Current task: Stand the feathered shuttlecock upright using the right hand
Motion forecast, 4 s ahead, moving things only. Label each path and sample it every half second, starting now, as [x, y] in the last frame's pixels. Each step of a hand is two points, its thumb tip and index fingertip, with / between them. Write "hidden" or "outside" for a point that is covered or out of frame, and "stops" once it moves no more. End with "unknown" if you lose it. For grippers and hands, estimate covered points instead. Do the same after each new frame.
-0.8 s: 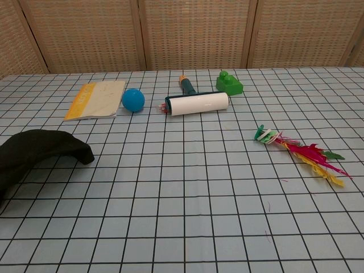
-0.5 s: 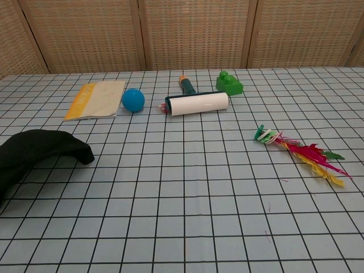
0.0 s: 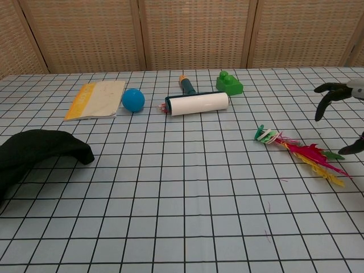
feathered shuttlecock: [301, 152] [301, 152] [301, 152] [301, 152] [299, 140] [294, 118] [291, 100] [280, 111] [276, 111]
right robot hand: [339, 152]/[317, 120] [308, 147]/[299, 133] [302, 147]/[298, 142] [309, 146]/[307, 145] [306, 130]/[305, 132] [300, 101]/[298, 104] [296, 76]/[295, 79] [287, 104]/[286, 104] [289, 133]/[264, 76]

